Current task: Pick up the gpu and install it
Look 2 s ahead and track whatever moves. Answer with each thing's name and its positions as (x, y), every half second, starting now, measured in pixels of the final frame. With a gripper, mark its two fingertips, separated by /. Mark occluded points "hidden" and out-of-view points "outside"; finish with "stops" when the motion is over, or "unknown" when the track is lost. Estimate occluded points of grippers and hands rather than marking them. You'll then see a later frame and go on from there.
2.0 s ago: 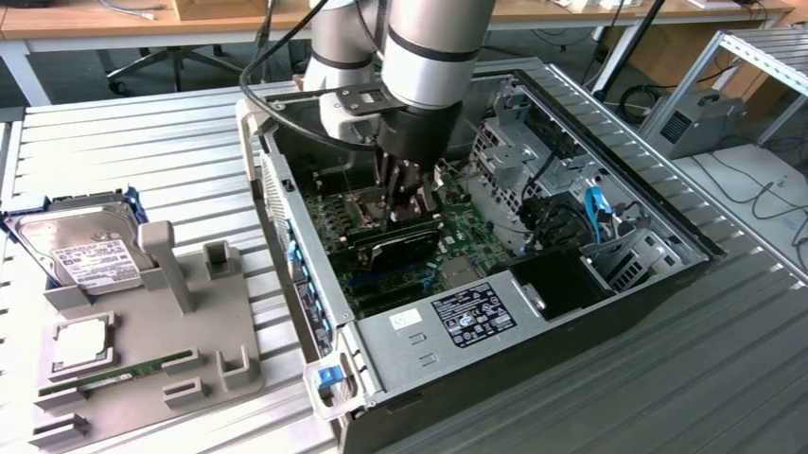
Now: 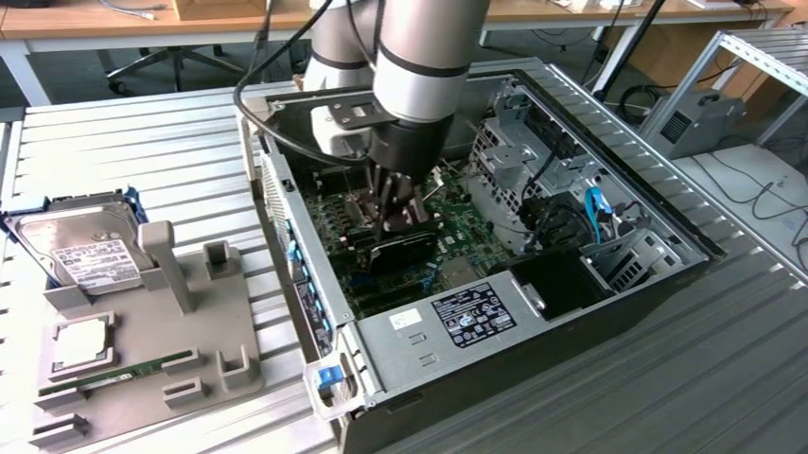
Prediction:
gripper: (384, 235)/(385, 235) (401, 230)/(401, 231) (412, 226)/(412, 227) (415, 220)/(415, 220) (415, 220)/(415, 220)

